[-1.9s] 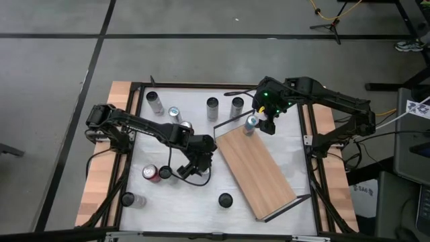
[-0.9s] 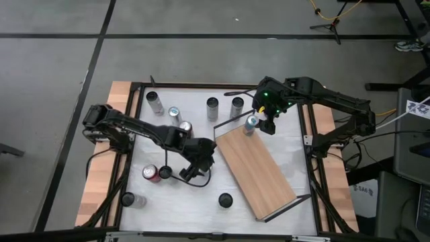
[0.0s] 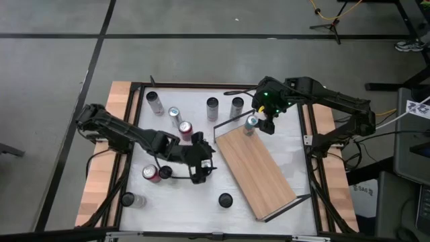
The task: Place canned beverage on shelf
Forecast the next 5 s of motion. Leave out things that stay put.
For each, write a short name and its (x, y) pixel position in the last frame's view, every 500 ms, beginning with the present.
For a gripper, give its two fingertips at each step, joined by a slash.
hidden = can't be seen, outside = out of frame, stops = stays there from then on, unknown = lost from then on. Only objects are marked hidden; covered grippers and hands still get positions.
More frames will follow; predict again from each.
silver and blue beverage can: (206, 169) (206, 169) (206, 169) (206, 169) (206, 169) (206, 169) (207, 169) (211, 171) (221, 166) (228, 151) (230, 145)
robot's left gripper: (215, 153)/(216, 168) (207, 156)/(211, 171) (203, 159)/(209, 172) (205, 159)/(210, 172) (205, 161)/(210, 174) (205, 161)/(210, 174) (205, 163)/(210, 173) (213, 169)/(214, 179) (222, 161)/(221, 171) (232, 141)/(230, 151) (232, 140)/(230, 149)

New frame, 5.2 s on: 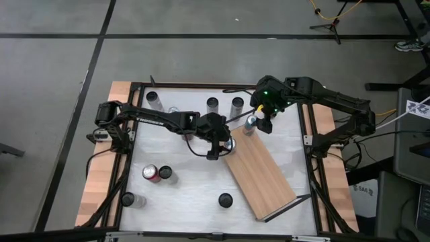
robot's left gripper: (232, 140)/(230, 150) (232, 138)/(230, 149) (236, 136)/(234, 148) (236, 136)/(234, 148) (236, 137)/(234, 149) (237, 135)/(235, 149) (231, 128)/(229, 143) (200, 116)/(200, 132) (185, 115)/(184, 131) stops
robot's right gripper: (252, 125)/(254, 111) (252, 125)/(254, 111) (252, 125)/(254, 111) (252, 125)/(254, 111) (252, 125)/(254, 111) (250, 126)/(252, 112) (241, 137)/(242, 121) (231, 151)/(232, 135) stops

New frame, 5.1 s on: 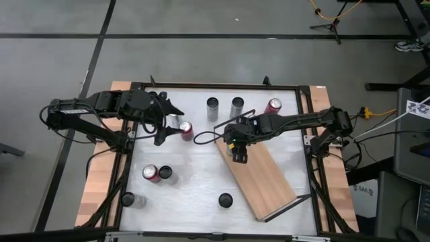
silver and blue beverage can: (232, 147) (233, 140) (234, 135) (236, 133) stops
robot's left gripper: (184, 114)/(185, 130) (184, 113)/(185, 129) (184, 113)/(185, 129) (184, 112)/(185, 128) (184, 112)/(185, 128) (184, 112)/(185, 128) (184, 112)/(185, 128) (184, 112)/(185, 128) (184, 112)/(185, 128) (182, 104)/(186, 119) (180, 100)/(185, 114)
robot's right gripper: (232, 148)/(233, 137) (233, 142)/(234, 132) (237, 132)/(238, 122) (237, 133)/(237, 123) (236, 133)/(237, 123) (236, 133)/(237, 122) (236, 134)/(237, 120) (236, 135)/(237, 120) (239, 135)/(240, 121) (241, 139)/(242, 125) (244, 138)/(245, 124)

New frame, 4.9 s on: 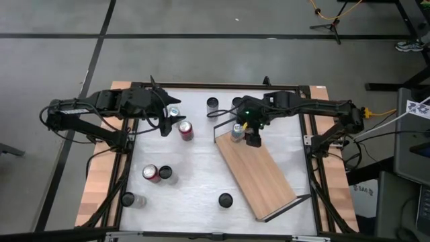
teal and purple slim can: (175, 116) (175, 116) (175, 116) (175, 116) (176, 116) (176, 116) (179, 113) (182, 109) (190, 116) (196, 133) (198, 151)
robot's left gripper: (181, 101)/(186, 116) (173, 98)/(180, 110) (175, 102)/(183, 112) (171, 102)/(180, 111) (166, 110)/(176, 117) (169, 111)/(178, 117) (171, 112)/(178, 116) (174, 105)/(181, 109) (184, 95)/(190, 102) (191, 127)/(192, 137) (198, 151)/(197, 162)
robot's right gripper: (243, 138)/(244, 124) (239, 135)/(240, 121) (234, 138)/(234, 124) stops

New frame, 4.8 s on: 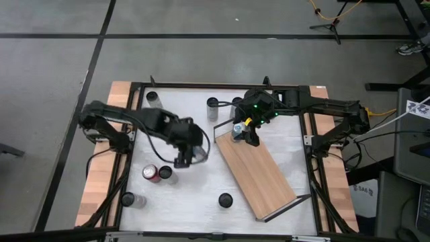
teal and purple slim can: (198, 151) hidden hidden hidden hidden (210, 171) (214, 174) (209, 185) (198, 201) (189, 205) (192, 197)
robot's left gripper: (196, 144)/(195, 155) (201, 157)/(200, 168) (203, 158)/(201, 169) (205, 159)/(204, 169) (206, 159)/(205, 170) (207, 160)/(205, 170) (207, 158)/(205, 172) (206, 158)/(205, 172) (198, 179)/(194, 193) (190, 202)/(183, 215) (194, 193)/(188, 205)

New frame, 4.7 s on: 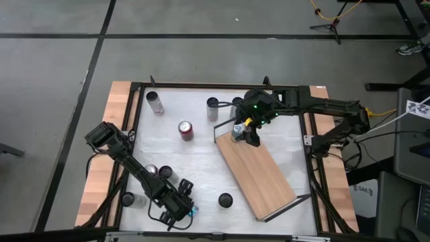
teal and purple slim can: (186, 206) (196, 191) (205, 175) (213, 163) (216, 149) (219, 141) (222, 138) stops
robot's left gripper: (189, 199)/(182, 212) (196, 190)/(192, 201) (206, 172)/(207, 181) (215, 158)/(218, 167) (214, 142)/(220, 150) (218, 136)/(223, 145) (221, 133)/(227, 142) stops
robot's right gripper: (235, 139)/(235, 125) (235, 139)/(235, 125) (235, 139)/(235, 125) (234, 138)/(236, 125) (230, 136)/(235, 125) (225, 132)/(230, 124) (225, 137)/(230, 128) (224, 136)/(231, 128) (226, 133)/(232, 125) (228, 133)/(236, 125) (226, 136)/(233, 128)

